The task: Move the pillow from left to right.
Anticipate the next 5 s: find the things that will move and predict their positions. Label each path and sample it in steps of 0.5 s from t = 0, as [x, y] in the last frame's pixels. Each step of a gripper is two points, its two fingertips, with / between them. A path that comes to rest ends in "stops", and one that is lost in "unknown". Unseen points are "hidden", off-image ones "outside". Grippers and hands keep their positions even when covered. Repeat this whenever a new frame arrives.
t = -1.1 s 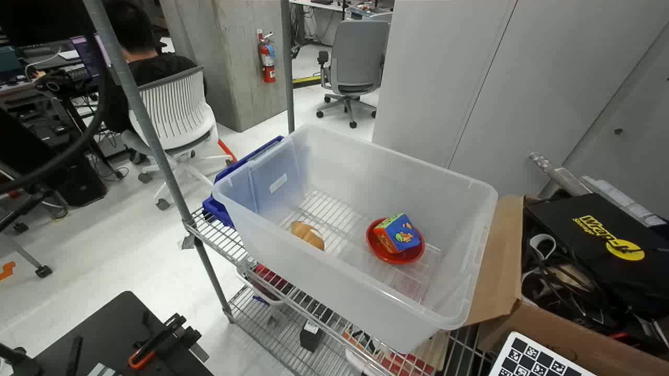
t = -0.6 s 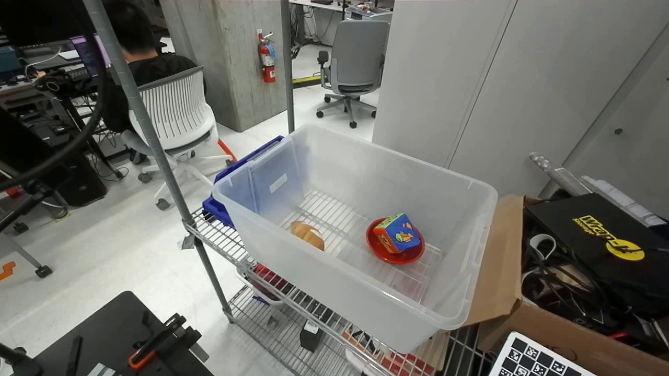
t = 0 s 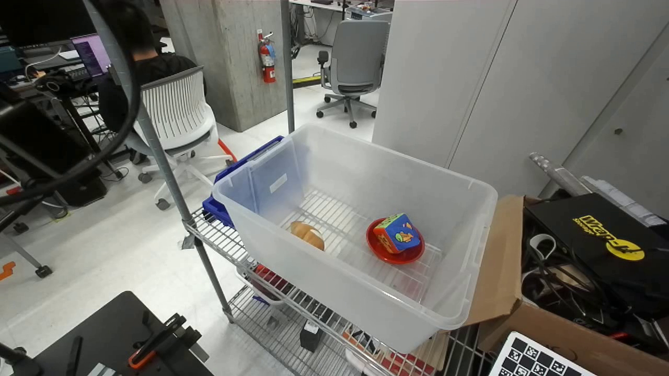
small brown plush pillow: [307, 236] [307, 236] [307, 236] [307, 236] [307, 236] [307, 236] [307, 236] [307, 236] [303, 235] [304, 232] [311, 222]
gripper: [88, 178]/[33, 143] [226, 163]/[184, 130] [300, 156]/[274, 121] [349, 163]/[332, 130] [365, 185]/[354, 155] [333, 205]/[324, 178] [333, 222]/[322, 197] [327, 249]/[313, 228] [319, 242]/[308, 226] [314, 234]/[311, 229] [320, 224]/[319, 221]

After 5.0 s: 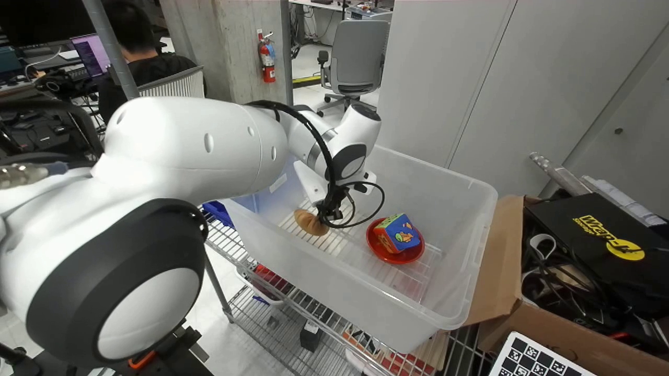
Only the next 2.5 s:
small brown plush pillow: [311, 222] [324, 207] [349, 242] [353, 265] [348, 266] [342, 264]
gripper: [320, 224]/[319, 221] [332, 207]/[331, 204] [361, 249]/[361, 247] [360, 282]/[360, 279] [363, 285]/[361, 269] [355, 262]/[350, 235]

